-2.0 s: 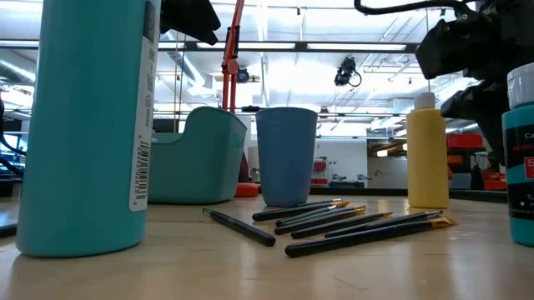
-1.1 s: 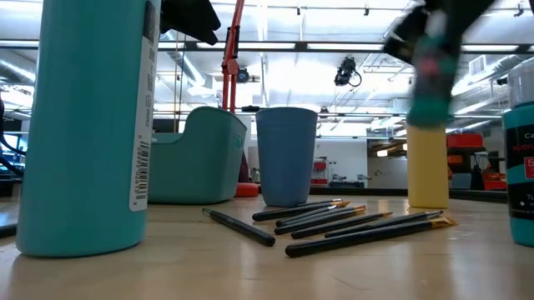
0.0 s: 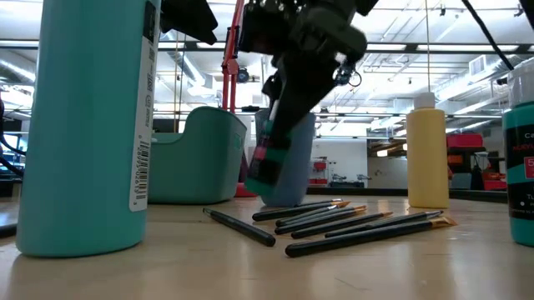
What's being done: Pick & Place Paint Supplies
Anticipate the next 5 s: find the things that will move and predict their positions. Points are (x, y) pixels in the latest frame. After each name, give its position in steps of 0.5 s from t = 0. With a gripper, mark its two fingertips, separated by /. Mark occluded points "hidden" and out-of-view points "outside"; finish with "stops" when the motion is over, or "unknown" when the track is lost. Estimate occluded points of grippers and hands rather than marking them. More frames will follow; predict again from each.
small green paint bottle: (272, 150) (275, 157) (278, 164) (278, 164) (278, 164) (278, 164) (274, 165) (270, 166) (269, 166) (259, 141) (243, 98)
blue plastic cup: (285, 157) (278, 158) (272, 160) stops
robot's left gripper: (217, 42)/(219, 29) (216, 42)/(218, 28) (217, 42)/(218, 28) (217, 42)/(219, 29) (271, 37)/(266, 21) (291, 75)/(289, 60) (288, 129)/(287, 122) (280, 134)/(279, 128) (278, 141)/(276, 137) (279, 138)/(277, 134) (259, 74)/(256, 64)
robot's right gripper: (276, 138)/(269, 142) (280, 143)/(269, 148) (279, 144)/(267, 147) (327, 89)/(312, 100) (423, 22)/(393, 42) (466, 19)/(432, 43) (445, 29)/(412, 50) (432, 19)/(402, 41) (432, 18)/(402, 40) (430, 16)/(400, 38) (427, 10)/(398, 33)

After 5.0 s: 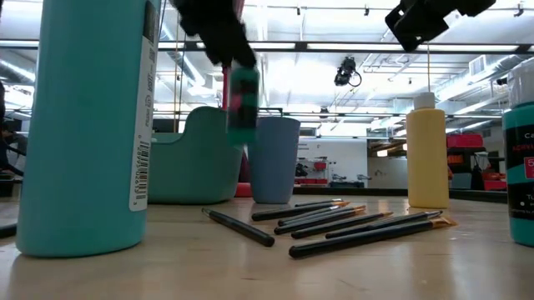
small green paint bottle: (243, 98) (168, 77) hidden hidden hidden hidden hidden hidden hidden hidden hidden
robot's left gripper: (259, 74)/(256, 64) (184, 57)/(180, 51) (164, 94)/(161, 92) (153, 137)/(152, 137) (148, 144)/(149, 146) (147, 139)/(149, 141) (171, 74)/(174, 60) (213, 7)/outside (236, 23)/outside outside outside
robot's right gripper: (427, 10)/(398, 33) (420, 6)/(391, 30) outside/(387, 23) outside/(385, 18) outside/(384, 17) outside/(384, 17) outside/(384, 17) outside/(401, 8) outside/(491, 14) outside/(486, 61) outside/(481, 94)

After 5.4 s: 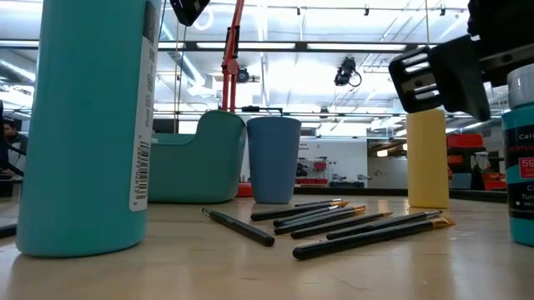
small turquoise paint bottle: (531, 156) (435, 125) (297, 79) (255, 93) (256, 121) (257, 149) (258, 166) stops
robot's left gripper: outside outside outside outside outside outside (254, 37)/(255, 13) (260, 56)/(266, 38) (267, 106)/(275, 97) (258, 126)/(267, 119) (261, 136)/(270, 131)
robot's right gripper: outside/(471, 119) (491, 56)/(443, 70) (293, 15)/(288, 25) (242, 96)/(243, 104) (242, 135)/(244, 139) (240, 127)/(241, 133) (266, 52)/(259, 71) (313, 25)/(302, 50) (321, 29)/(308, 52) stops

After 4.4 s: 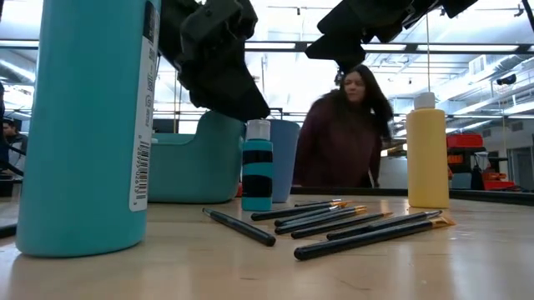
small turquoise paint bottle: (258, 166) (258, 166) (258, 166) (258, 166) (243, 151) (200, 107) (157, 62) hidden hidden hidden hidden
robot's left gripper: (260, 124)/(269, 117) (259, 131)/(268, 126) (261, 122)/(270, 117) (262, 140)/(271, 137) (271, 134)/(276, 132) (263, 69)/(266, 60) (168, 21)/(169, 12) (136, 80)/(138, 79) (140, 83)/(143, 83) (131, 119)/(133, 119) (127, 136)/(130, 137)

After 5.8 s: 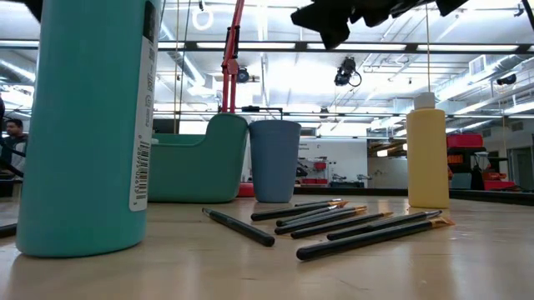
small blue paint bottle: hidden hidden hidden hidden hidden hidden (405, 23) (267, 35) (224, 47) (239, 54) (246, 47)
robot's left gripper: (142, 118)/(147, 117) (181, 72)/(187, 65) (201, 70)/(206, 58) (213, 60)/(218, 43) (211, 51)/(214, 31) (210, 50)/(213, 31) (210, 50)/(213, 31) (211, 48)/(214, 28) (212, 50)/(216, 34) (213, 66)/(217, 52) (235, 82)/(242, 66)
robot's right gripper: outside/(295, 18) outside outside outside/(503, 15) outside/(503, 79) outside/(519, 70) outside outside (212, 9)/(215, 19) (227, 23)/(229, 34) (233, 14)/(235, 26)

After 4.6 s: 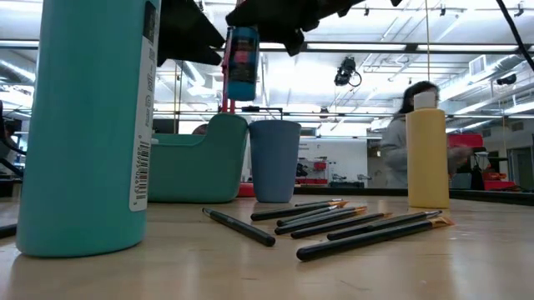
small blue paint bottle: (243, 55) (246, 46) (245, 35) (239, 27) (239, 31) (218, 41) hidden hidden (11, 134) (14, 146) (16, 155)
robot's left gripper: (222, 61)/(226, 46) (237, 82)/(245, 65) (258, 50)/(267, 30) (266, 33)/(271, 17) (265, 35)/(271, 19) (238, 44)/(244, 31) (172, 64)/(176, 51) (102, 110)/(102, 96) (96, 162)/(101, 159) (57, 208)/(63, 213) (58, 200)/(64, 203)
robot's right gripper: (231, 20)/(233, 31) (233, 12)/(234, 24) outside/(228, 3) outside outside outside outside outside outside stops

